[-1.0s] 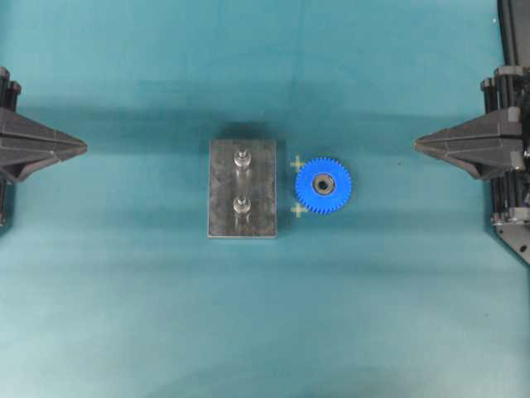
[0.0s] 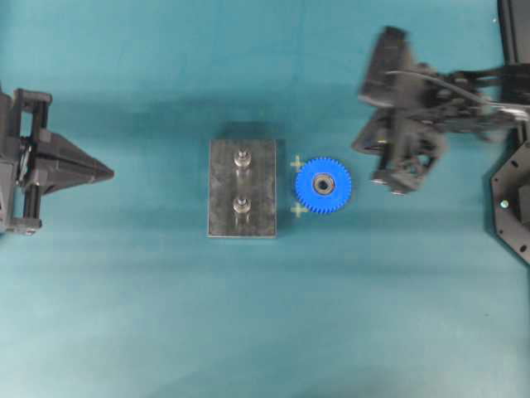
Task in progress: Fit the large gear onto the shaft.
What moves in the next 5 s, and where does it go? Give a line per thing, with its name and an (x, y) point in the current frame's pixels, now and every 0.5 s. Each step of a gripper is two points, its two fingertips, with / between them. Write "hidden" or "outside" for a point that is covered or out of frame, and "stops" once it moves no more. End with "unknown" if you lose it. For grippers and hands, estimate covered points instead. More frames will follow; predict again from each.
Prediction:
large blue gear: (323, 185) (323, 185) (323, 185) (323, 185) (322, 183) (317, 176) (282, 151) (251, 143) (246, 153) (243, 154) (241, 150)
robot's left gripper: (106, 173)/(106, 175) (107, 174)/(107, 176) (108, 174)/(108, 176) (111, 176)/(110, 178) (111, 176)/(111, 178) (117, 178)/(116, 180) (117, 178)/(117, 179) (121, 175)/(120, 177) stops
robot's right gripper: (358, 149)/(358, 148) (329, 180)/(341, 134) (325, 191)/(336, 150) (323, 191)/(333, 150) (324, 187)/(332, 154) (323, 177)/(329, 155) (286, 145)/(293, 120) (250, 134)/(256, 109) (246, 148)/(251, 123) (242, 149)/(248, 124) (241, 144)/(247, 120)

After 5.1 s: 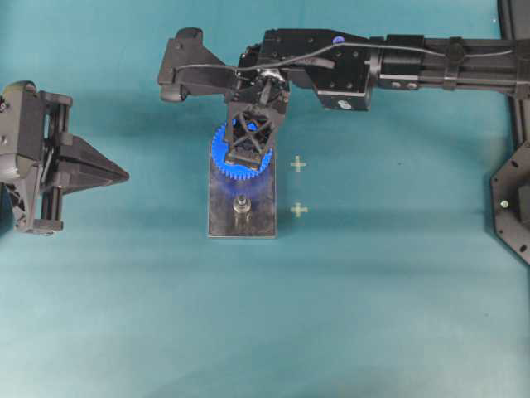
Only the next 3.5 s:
robot's right gripper: (241, 145)/(247, 121) (241, 147)/(247, 122) (245, 146)/(251, 122) (243, 155)/(253, 115) (226, 169)/(235, 129) (225, 168)/(234, 128) (259, 164)/(267, 121) (296, 180)/(302, 135)

